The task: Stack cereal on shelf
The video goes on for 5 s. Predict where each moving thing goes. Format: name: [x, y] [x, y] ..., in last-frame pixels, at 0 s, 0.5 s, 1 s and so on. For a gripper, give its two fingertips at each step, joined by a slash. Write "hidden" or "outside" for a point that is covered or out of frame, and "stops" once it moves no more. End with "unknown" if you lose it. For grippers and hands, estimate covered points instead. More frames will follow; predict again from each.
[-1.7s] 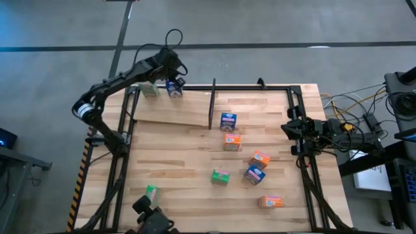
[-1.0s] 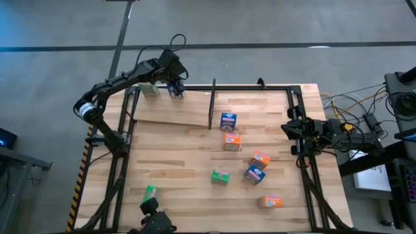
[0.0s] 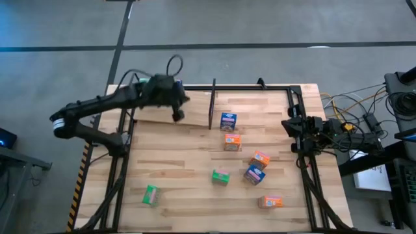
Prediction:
robot's left gripper: [189, 99]/[189, 99] [184, 126]/[184, 126] [178, 123]/[178, 123] [177, 120]/[177, 120] [176, 114]/[176, 114] [179, 121]/[179, 121] [179, 121]/[179, 121] [175, 118]/[175, 118] [174, 117]/[174, 117] [173, 115]/[173, 115] [172, 113]/[172, 113]
robot's right gripper: [274, 123]/[274, 123] [271, 118]/[271, 118] [257, 110]/[257, 110] [251, 105]/[251, 105] [245, 94]/[245, 94] [238, 114]/[238, 114] [235, 125]/[235, 125] [231, 134]/[231, 134] [228, 142]/[230, 132] [231, 147]/[234, 135] [231, 147]/[233, 137]

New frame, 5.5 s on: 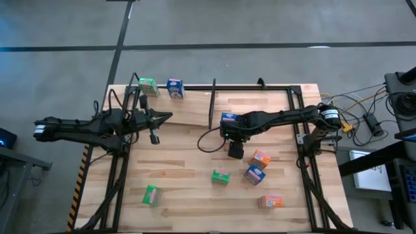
orange cereal box: [231, 142] [221, 137] [208, 128] [193, 110] [190, 102] [192, 105] [194, 106] [196, 108] stops
robot's right gripper: [231, 145]/[233, 138] [225, 142]/[227, 135] [210, 131]/[211, 123] [199, 110]/[201, 102] [192, 105]/[193, 97] [193, 108]/[194, 101] [196, 109]/[197, 102] [197, 111]/[198, 103] [197, 112]/[198, 103] [197, 112]/[199, 102] [202, 135]/[201, 129]

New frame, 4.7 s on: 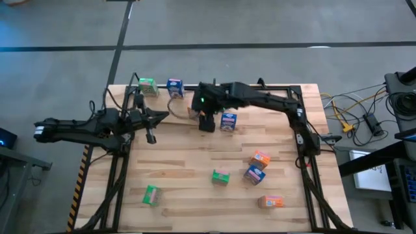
robot's left gripper: [170, 113]/[170, 113] [178, 117]/[178, 117] [185, 122]/[185, 122] [194, 129]/[194, 129] [200, 126]/[200, 126] [201, 124]/[201, 124] [199, 120]/[199, 120] [198, 117]/[198, 117] [198, 110]/[198, 110] [201, 114]/[201, 114] [198, 102]/[198, 102]
robot's right gripper: [199, 118]/[200, 109] [205, 142]/[205, 138] [218, 143]/[217, 140] [232, 142]/[232, 139] [243, 139]/[243, 136] [252, 138]/[252, 135] [258, 137]/[258, 134] stops

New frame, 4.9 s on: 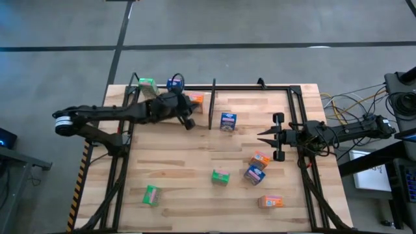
orange cereal box: [196, 103] [196, 103] [196, 103] [196, 103] [196, 103] [196, 103] [196, 103] [196, 101] [199, 95] [201, 88] [200, 91]
robot's left gripper: [199, 104]/[199, 104] [199, 98]/[199, 98] [195, 93]/[196, 102] [197, 94]/[199, 106] [197, 93]/[198, 104] [197, 93]/[198, 105] [197, 95]/[198, 105] [198, 96]/[198, 104] [200, 93]/[200, 100] [202, 83]/[202, 90] [202, 86]/[202, 93]

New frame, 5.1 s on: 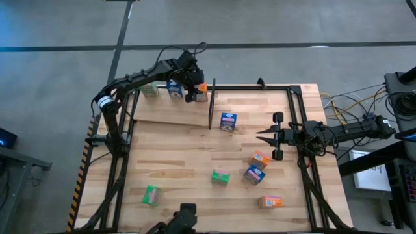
robot's left gripper: [202, 87]/[202, 93] [203, 85]/[203, 91] [202, 85]/[202, 92] [202, 86]/[202, 92] [203, 84]/[203, 92] [201, 81]/[201, 89] [199, 92]/[199, 101] [198, 98]/[198, 103] [199, 94]/[200, 97] stops

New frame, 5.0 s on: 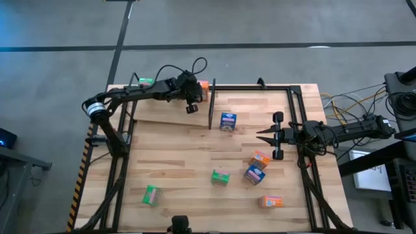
robot's left gripper: [198, 94]/[198, 97] [199, 95]/[200, 98] [198, 87]/[199, 90] [202, 96]/[203, 99] [204, 94]/[205, 97] [203, 95]/[203, 98] [201, 95]/[202, 98] [192, 110]/[193, 113] [184, 142]/[186, 145] [175, 177]/[178, 178] [155, 189]/[159, 191]
robot's right gripper: [256, 136]/[256, 133] [256, 136]/[256, 133] [256, 136]/[256, 133] [257, 136]/[257, 133] [256, 136]/[257, 133] [256, 136]/[257, 133] [256, 136]/[257, 133] [257, 133]/[257, 130] [255, 131]/[256, 128] [257, 129]/[257, 126] [251, 129]/[251, 126]

